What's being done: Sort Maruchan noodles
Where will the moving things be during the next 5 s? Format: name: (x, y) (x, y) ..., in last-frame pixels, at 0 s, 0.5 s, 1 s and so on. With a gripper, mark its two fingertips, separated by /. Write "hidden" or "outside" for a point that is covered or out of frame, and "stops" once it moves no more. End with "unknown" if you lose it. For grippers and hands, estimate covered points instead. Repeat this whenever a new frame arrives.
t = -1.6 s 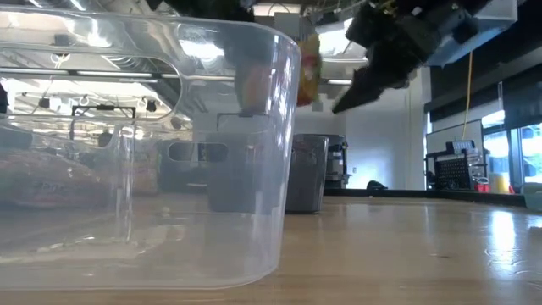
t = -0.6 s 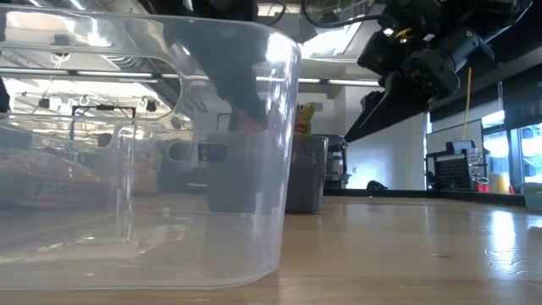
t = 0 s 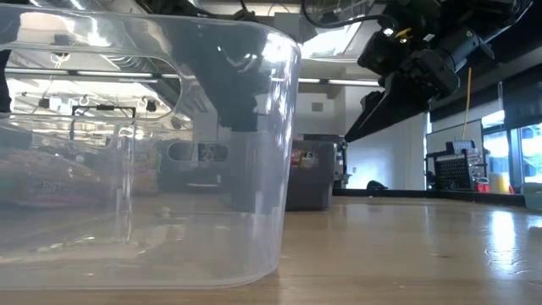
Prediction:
robot's left gripper: (265, 157)/(267, 158) (260, 153)/(264, 157) (254, 146)/(258, 150) (242, 101)/(246, 101) (205, 60)/(209, 59) (196, 72)/(204, 71) (166, 100)/(175, 99) (140, 135)/(144, 135) (132, 150)/(135, 149) (134, 159)/(136, 157) (136, 159)/(138, 156)
robot's right gripper: (360, 132)/(348, 139) (357, 129)/(345, 136) (356, 128)/(345, 136) (354, 126)/(343, 134) (353, 124)/(342, 132) (351, 118)/(340, 128) stops

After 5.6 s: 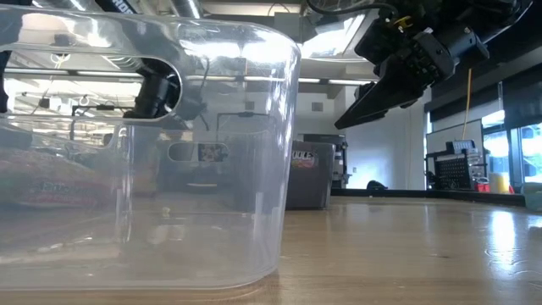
yellow and pink Maruchan noodle packet: (132, 171) (131, 156) (146, 125) (202, 99) (239, 103) (251, 112) (243, 127) (232, 140) (215, 135) (211, 137) (210, 155)
dark grey plastic bin: (279, 173) (279, 173) (279, 173) (279, 173) (279, 173) (279, 173) (260, 172) (235, 172) (214, 171) (206, 170) (209, 170)
robot's left gripper: (130, 170)/(128, 168) (121, 168)/(119, 167) (149, 127)/(147, 127) (211, 95)/(211, 92) (259, 87)/(260, 83) (254, 114)/(256, 109) (249, 136)/(251, 132) (241, 149)/(242, 147) (223, 137)/(223, 135) (215, 136)/(214, 134) (220, 157)/(219, 156)
robot's right gripper: (351, 115)/(338, 126) (350, 114)/(338, 125) (352, 122)/(341, 131) (357, 132)/(346, 138) (354, 134)/(345, 138) (354, 133)/(344, 138) (361, 145)/(351, 148) (355, 137)/(345, 141) stops

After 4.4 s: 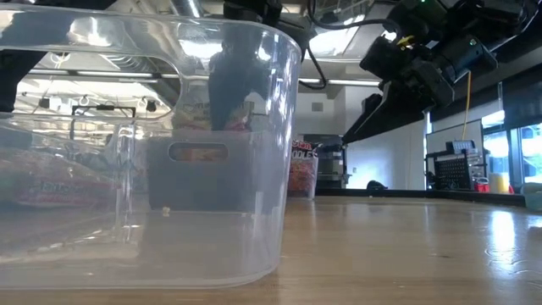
yellow and pink Maruchan noodle packet: (212, 134) (210, 152) (208, 165) stops
robot's left gripper: (215, 136)/(214, 134) (213, 154)/(212, 153) (227, 157)/(223, 158) (225, 147)/(218, 152) (225, 101)/(220, 103) (198, 37)/(198, 32) (173, 74)/(169, 69) (158, 99)/(149, 94) (133, 85)/(128, 76) (70, 98)/(72, 94) (59, 126)/(67, 119)
robot's right gripper: (355, 137)/(345, 141) (355, 137)/(345, 141) (355, 137)/(345, 141) (355, 137)/(345, 141) (355, 137)/(345, 141) (353, 134)/(344, 139) (352, 124)/(344, 137) (372, 107)/(357, 122) (376, 104)/(360, 120) (376, 115)/(361, 129) (372, 126)/(357, 139)

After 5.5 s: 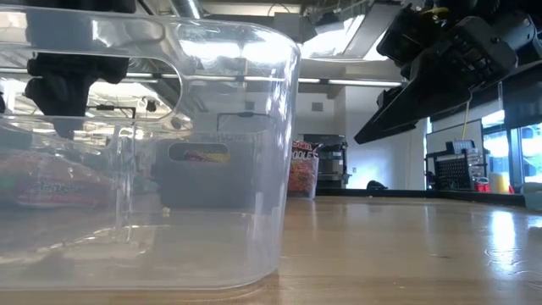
yellow and pink Maruchan noodle packet: (51, 179) (51, 179) (54, 180) (69, 184) (74, 186) (79, 186) (78, 186) (76, 186) (77, 179) (88, 170) (121, 149)
robot's left gripper: (68, 139)/(78, 131) (49, 157)/(61, 150) (50, 162)/(61, 155) (50, 187)/(62, 172) (67, 194)/(73, 184) (85, 189)/(87, 186) (89, 189)/(89, 189) (89, 179)/(89, 179) (102, 143)/(102, 143) (108, 130)/(108, 130) (136, 116)/(136, 116)
robot's right gripper: (373, 127)/(358, 140) (373, 128)/(358, 140) (372, 126)/(358, 140) (372, 127)/(358, 140) (371, 127)/(358, 140) (370, 127)/(357, 140) (369, 127)/(357, 140) (365, 122)/(353, 135) (332, 63)/(323, 86) (264, 59)/(267, 82) (211, 91)/(223, 109)

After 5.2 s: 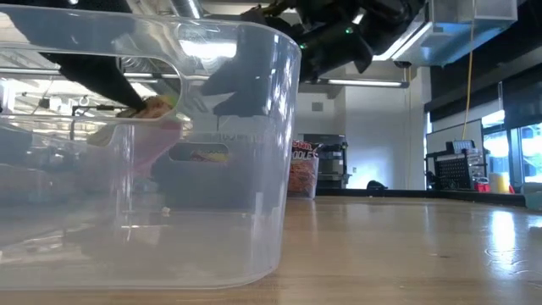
yellow and pink Maruchan noodle packet: (134, 141) (153, 126) (157, 125) (159, 121) (159, 106) (184, 83) (193, 66) (196, 55) stops
robot's left gripper: (146, 108)/(146, 108) (163, 89)/(163, 89) (165, 86)/(165, 86) (166, 84)/(166, 84) (165, 75)/(164, 70) (163, 55)/(158, 37) (173, 57)/(167, 33) (185, 54)/(169, 18) (185, 47)/(172, 13) (186, 49)/(176, 16) (202, 71)/(192, 42)
robot's right gripper: (202, 93)/(216, 110) (197, 88)/(212, 111) (166, 86)/(182, 115) (166, 95)/(175, 110) (166, 91)/(173, 104) (192, 54)/(196, 66) (210, 43)/(212, 54) (207, 36)/(208, 47) stops

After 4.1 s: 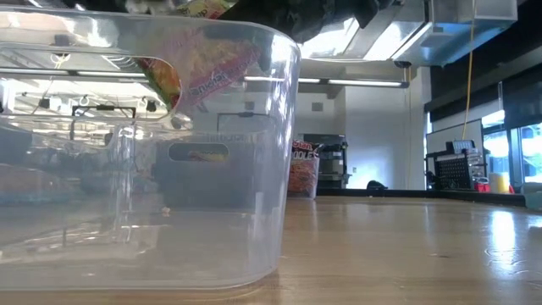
yellow and pink Maruchan noodle packet: (196, 55) (195, 56) (194, 57) (193, 58) (210, 67) (212, 102) (208, 135) (203, 152) (200, 156) (198, 159) (197, 161)
dark grey plastic bin: (210, 170) (210, 170) (210, 170) (210, 170) (210, 170) (210, 170) (204, 170) (199, 169) stops
robot's left gripper: (182, 37)/outside (191, 54)/(181, 23) (202, 70)/(193, 44) (200, 66)/(195, 54) (213, 70)/(210, 64) (221, 115)/(218, 113) (211, 143)/(208, 142) (208, 154)/(205, 155) (208, 146)/(203, 148) (176, 94)/(171, 83) outside
robot's right gripper: (207, 37)/(209, 49) (207, 38)/(208, 49) (206, 35)/(207, 47) (216, 23)/(218, 45) (344, 13)/(328, 39) (397, 88)/(382, 104) (391, 87)/(378, 102) (390, 86)/(377, 101) (388, 83)/(375, 99) (377, 70)/(366, 88) (379, 72)/(366, 91)

